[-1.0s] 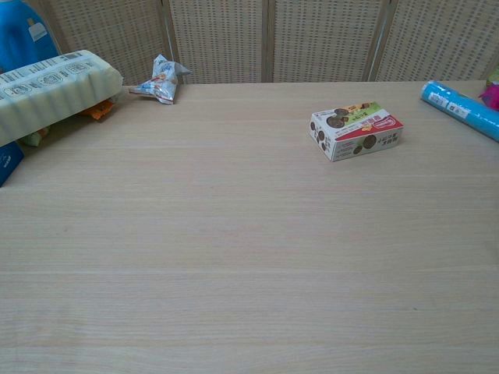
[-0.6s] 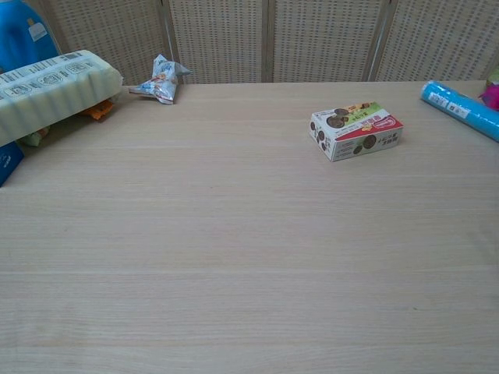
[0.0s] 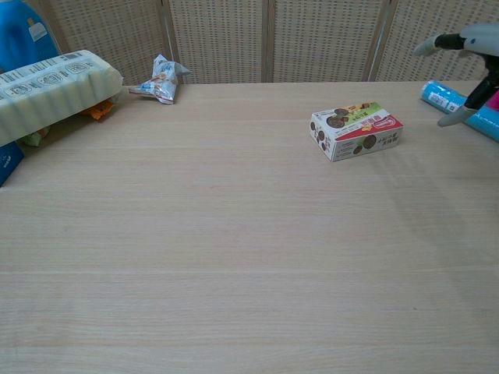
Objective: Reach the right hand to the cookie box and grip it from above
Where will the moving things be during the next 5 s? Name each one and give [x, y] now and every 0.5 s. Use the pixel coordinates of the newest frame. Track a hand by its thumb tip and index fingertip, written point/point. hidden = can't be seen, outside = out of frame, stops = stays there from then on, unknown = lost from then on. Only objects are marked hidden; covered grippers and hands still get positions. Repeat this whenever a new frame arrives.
white and red cookie box: [356, 131] [356, 131] [356, 131] [362, 145] [372, 167] [375, 169] [376, 170] [376, 170] [376, 170] [375, 170] [383, 146]
right robot hand: [440, 124]/[414, 54] [405, 146]/[381, 90] [395, 152]/[372, 115] [415, 177]/[379, 141] [442, 194]/[392, 154] [452, 189]/[388, 135] [411, 175]/[358, 121] [389, 186]/[348, 128] [385, 190]/[346, 141] [372, 189]/[337, 132] [380, 166]/[348, 117]

